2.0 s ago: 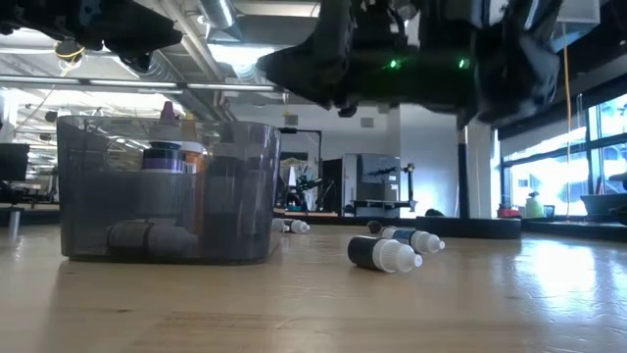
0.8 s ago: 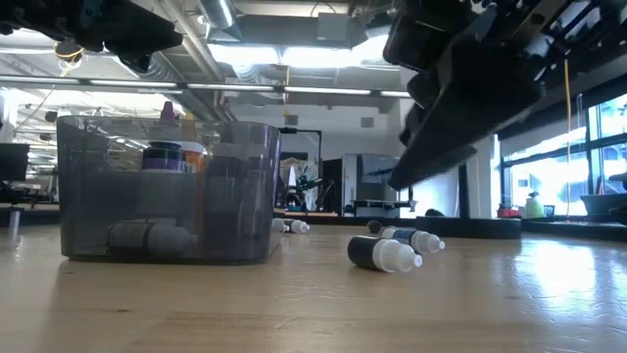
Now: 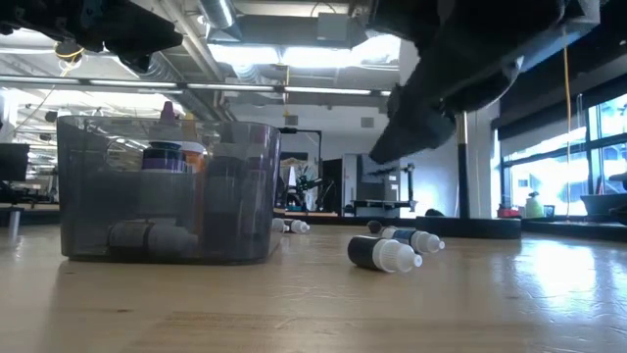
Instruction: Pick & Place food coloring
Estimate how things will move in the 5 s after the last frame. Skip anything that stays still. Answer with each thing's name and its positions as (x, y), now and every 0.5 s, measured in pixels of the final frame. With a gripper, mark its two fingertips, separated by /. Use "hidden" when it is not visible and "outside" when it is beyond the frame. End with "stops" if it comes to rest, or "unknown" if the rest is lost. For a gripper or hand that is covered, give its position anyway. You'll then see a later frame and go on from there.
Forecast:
black bottle with white cap: (383, 255) (383, 255) (383, 255) (382, 254) (378, 240) (372, 207) (299, 135) (196, 90) (181, 154) (172, 164) (142, 216)
robot's right gripper: (402, 104)/(374, 161) (360, 199)/(369, 221) (372, 265)/(379, 263) (372, 268)/(378, 264) (377, 271)/(376, 263) (370, 244)/(368, 242) (303, 115)/(305, 117) (188, 86)/(192, 93) (176, 155)/(182, 160) (173, 152)/(181, 157) (167, 145)/(174, 151)

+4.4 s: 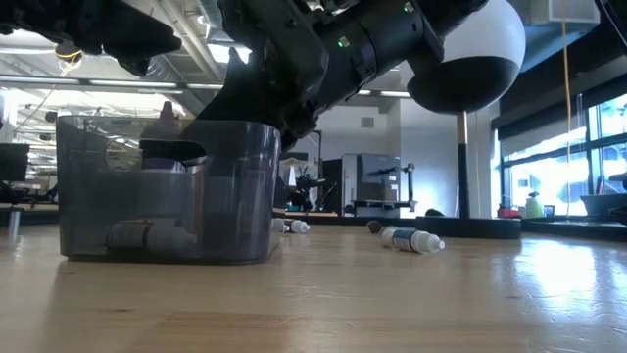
black bottle with white cap: (178, 154) (148, 205) (130, 236) stops
blue-label bottle with white cap: (417, 241) (417, 241) (417, 241) (417, 241) (417, 241) (417, 241) (418, 241) (419, 241) (370, 190) (287, 103) (216, 91)
robot's right gripper: (173, 152)/(181, 158) (168, 146)/(175, 152) (211, 79)/(214, 90) (403, 195)/(405, 197) (404, 206)/(407, 208) (391, 203)/(402, 205) (399, 230)/(409, 230) (403, 247)/(411, 248) (409, 242)/(411, 243) (286, 114)/(289, 122) (200, 81)/(205, 94)

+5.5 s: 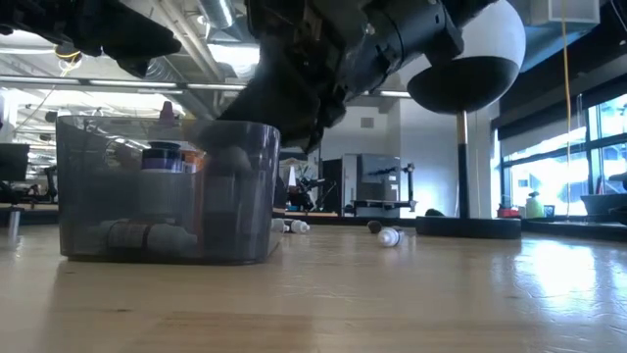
blue-label bottle with white cap: (218, 152) (217, 161) (204, 240) stops
small white-capped food coloring bottle: (391, 236) (391, 236) (391, 236) (391, 236) (391, 236) (391, 236) (391, 236) (388, 234) (362, 206) (315, 146) (261, 146)
translucent gray plastic bin: (168, 190) (186, 190) stops
robot's right gripper: (205, 144)/(210, 152) (201, 154)/(207, 163) (199, 148)/(204, 159) (344, 93)/(335, 105) (401, 185)/(388, 184) (400, 233)/(377, 219) (403, 242)/(381, 233) (397, 253)/(384, 247) (368, 221)/(362, 219) (298, 106)/(295, 108) (241, 134)/(239, 140)

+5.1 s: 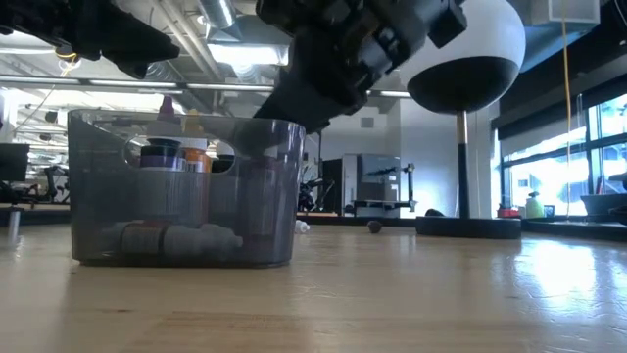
small white-capped food coloring bottle: (247, 146) (247, 146) (246, 198) (245, 242) stops
dark red food coloring bottle: (374, 227) (374, 227) (374, 227) (374, 227) (374, 227) (374, 227) (374, 227) (371, 227) (367, 227) (341, 223) (321, 176)
robot's right gripper: (241, 141)/(240, 147) (243, 141)/(241, 147) (247, 135)/(242, 146) (331, 106)/(326, 118) (350, 174)/(358, 174) (358, 194)/(381, 192) (358, 207)/(383, 208) (351, 226)/(376, 226) (355, 234)/(372, 233) (348, 232)/(354, 231) (301, 193)/(307, 193)

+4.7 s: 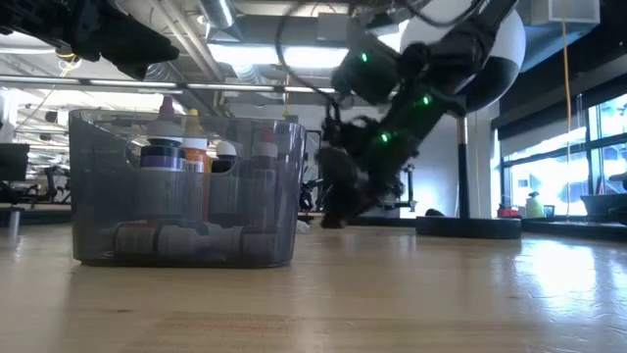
dark red food coloring bottle: (328, 222) (318, 153) (302, 111) (274, 107) (264, 126) (260, 148) (252, 163) (244, 209) (241, 236) stops
robot's left gripper: (177, 53)/(169, 46) (177, 53)/(169, 46) (177, 53)/(169, 46) (177, 53)/(169, 46) (177, 53)/(170, 46) (177, 53)/(170, 46) (177, 53)/(170, 47) (177, 55)/(169, 48) (175, 53)/(167, 46) (187, 41)/(182, 31) (205, 93)/(210, 88)
robot's right gripper: (323, 226)/(329, 226) (309, 166)/(315, 165) (300, 113)/(305, 114) (252, 93)/(255, 103) (248, 120)/(250, 130) (258, 140)/(259, 149) (254, 170)/(255, 175) (253, 169)/(255, 175) (289, 87)/(285, 107) (407, 77)/(396, 93) (403, 109)/(394, 118)

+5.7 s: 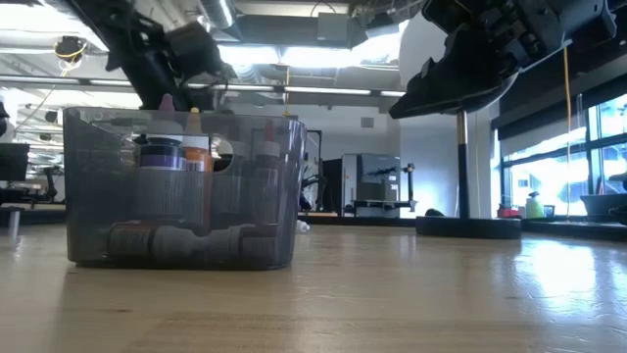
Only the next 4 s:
small white-capped food coloring bottle: hidden hidden hidden hidden hidden (190, 65) (182, 48) (168, 54) (172, 120)
robot's left gripper: (203, 172)/(211, 171) (192, 202)/(213, 201) (181, 220)/(203, 219) (184, 225)/(196, 225) (190, 209)/(198, 208) (216, 112)/(220, 105) outside (204, 39)/(193, 23) (178, 155)/(170, 147)

